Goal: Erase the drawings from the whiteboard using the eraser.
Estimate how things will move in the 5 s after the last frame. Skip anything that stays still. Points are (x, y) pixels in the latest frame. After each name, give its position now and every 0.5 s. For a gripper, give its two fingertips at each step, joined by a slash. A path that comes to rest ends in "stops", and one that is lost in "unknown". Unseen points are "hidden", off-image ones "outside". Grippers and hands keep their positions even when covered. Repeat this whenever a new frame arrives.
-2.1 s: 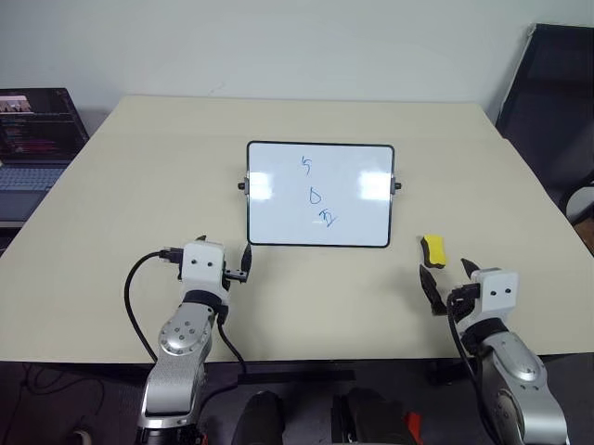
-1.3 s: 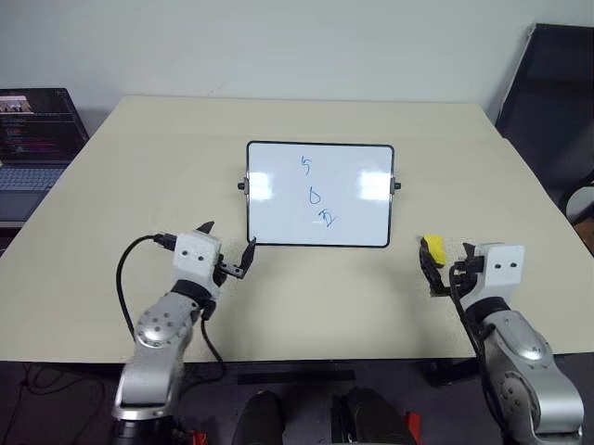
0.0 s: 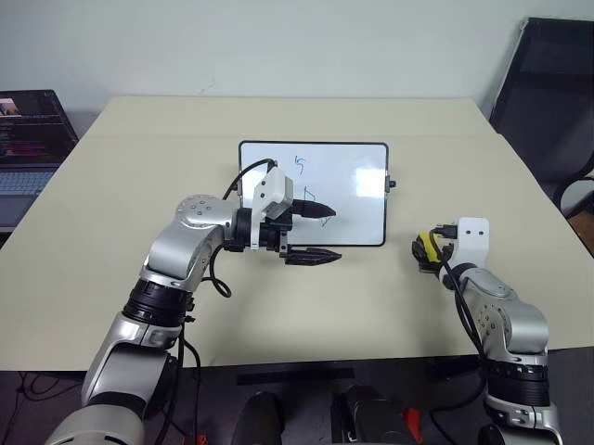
yellow and black eraser: (429, 249) (404, 223) (374, 191) (343, 159) (309, 155) (306, 160) (312, 158) (312, 164) (313, 166) (333, 193) (355, 225)
left gripper: (336, 213)/(342, 256) (314, 208)/(327, 246) (289, 199)/(310, 232) (264, 190)/(292, 218) (252, 182)/(283, 208) (245, 182)/(277, 207) (245, 184)/(278, 209) (246, 184)/(278, 209) (245, 188)/(277, 213) (237, 204)/(269, 227) (227, 222)/(260, 242)
right gripper: (415, 242)/(442, 239) (390, 219)/(416, 214) (358, 190)/(383, 183) (327, 160)/(351, 151) (297, 160)/(319, 149) (295, 164)/(316, 154) (301, 163)/(322, 151) (301, 169)/(322, 157) (302, 171)/(323, 159) (318, 195)/(341, 186) (335, 223)/(359, 218)

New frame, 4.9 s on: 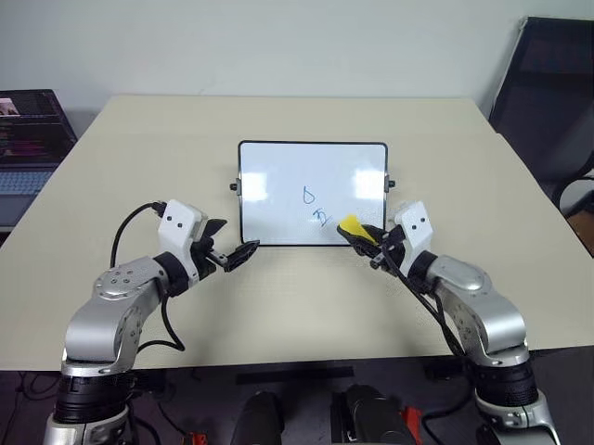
yellow and black eraser: (357, 232) (343, 199) (316, 192) (315, 195) (314, 202) (324, 199) (319, 200) (324, 202) (344, 236) (358, 237) (323, 208)
left gripper: (227, 222)/(260, 241) (227, 223)/(260, 244) (235, 222)/(265, 244) (241, 221)/(273, 244) (242, 222)/(274, 246) (244, 226)/(274, 249) (248, 227)/(277, 250) (250, 228)/(279, 252) (250, 232)/(278, 256) stops
right gripper: (337, 229)/(361, 224) (326, 199)/(350, 192) (303, 196)/(326, 185) (304, 199)/(325, 188) (303, 208)/(323, 196) (314, 205)/(334, 192) (309, 205)/(329, 193) (312, 206)/(332, 195) (322, 237)/(347, 229) (339, 237)/(363, 229) (308, 210)/(330, 198)

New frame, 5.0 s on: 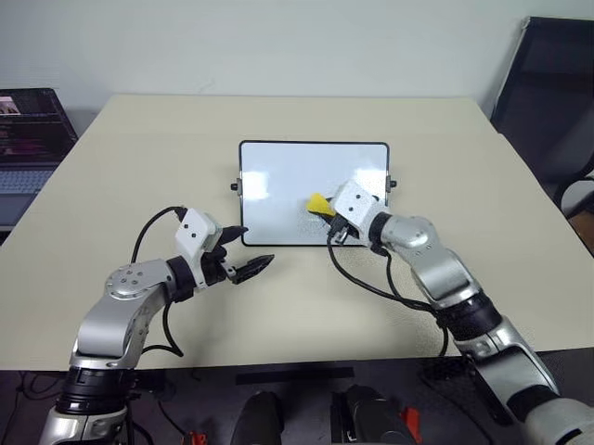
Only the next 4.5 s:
yellow and black eraser: (323, 208) (328, 219) (332, 234) (333, 228) (336, 229) (382, 239) (411, 248) (418, 248) (422, 248) (424, 249)
left gripper: (249, 229)/(275, 255) (249, 231)/(275, 258) (250, 233)/(276, 260) (251, 234)/(276, 261) (252, 235)/(277, 262) (280, 229)/(301, 264) (315, 229)/(329, 268) (334, 236)/(341, 277) (328, 239)/(338, 277) (251, 234)/(285, 252)
right gripper: (308, 210)/(330, 198) (316, 224)/(337, 211) (321, 240)/(340, 226) (323, 234)/(340, 219) (326, 235)/(343, 221) (369, 238)/(391, 230) (397, 242)/(422, 239) (403, 242)/(430, 239) (400, 243)/(442, 240) (398, 253)/(441, 247)

